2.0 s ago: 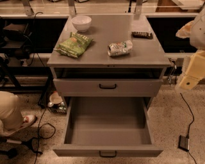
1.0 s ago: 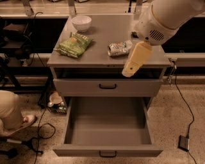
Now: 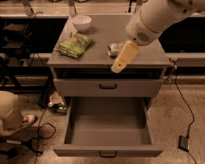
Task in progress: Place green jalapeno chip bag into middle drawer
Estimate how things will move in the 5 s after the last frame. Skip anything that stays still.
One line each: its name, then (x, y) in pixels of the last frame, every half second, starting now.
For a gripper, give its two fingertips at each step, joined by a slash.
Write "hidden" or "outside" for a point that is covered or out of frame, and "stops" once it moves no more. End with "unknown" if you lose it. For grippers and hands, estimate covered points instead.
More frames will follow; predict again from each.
green jalapeno chip bag: (74, 45) (74, 45) (74, 45) (74, 45) (74, 45) (74, 45) (73, 45) (73, 42) (76, 40) (80, 38) (83, 36)
robot gripper with yellow fingers: (115, 71)/(114, 67) (97, 60)/(96, 57) (79, 54)/(79, 51) (71, 56)/(71, 51) (65, 59)/(66, 50) (67, 57)/(67, 50) (69, 55)/(68, 51) (71, 49)/(70, 47) (75, 46)/(74, 44) (81, 45)/(80, 42) (87, 43)/(86, 40)

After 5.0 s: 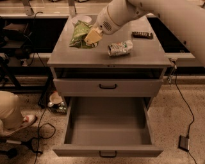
green jalapeno chip bag: (83, 36) (96, 52) (112, 76) (119, 88) (121, 99) (120, 105) (117, 113) (116, 116) (114, 119) (111, 117) (108, 116)
robot gripper with yellow fingers: (87, 43)/(86, 40) (100, 59)/(98, 56) (116, 82)/(114, 79) (122, 95)/(120, 92) (124, 104)/(122, 101) (123, 110)/(121, 108) (119, 118)/(118, 115) (118, 120)/(116, 118) (116, 123)/(115, 121) (113, 122)/(112, 120) (110, 120)/(109, 118)

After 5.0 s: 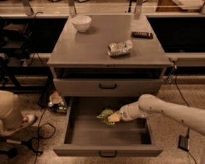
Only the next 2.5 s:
robot gripper with yellow fingers: (110, 120)/(109, 118) (107, 122)/(106, 119) (104, 123)/(104, 119) (105, 123)/(105, 119) (114, 121)/(115, 118) (124, 120)/(125, 117)

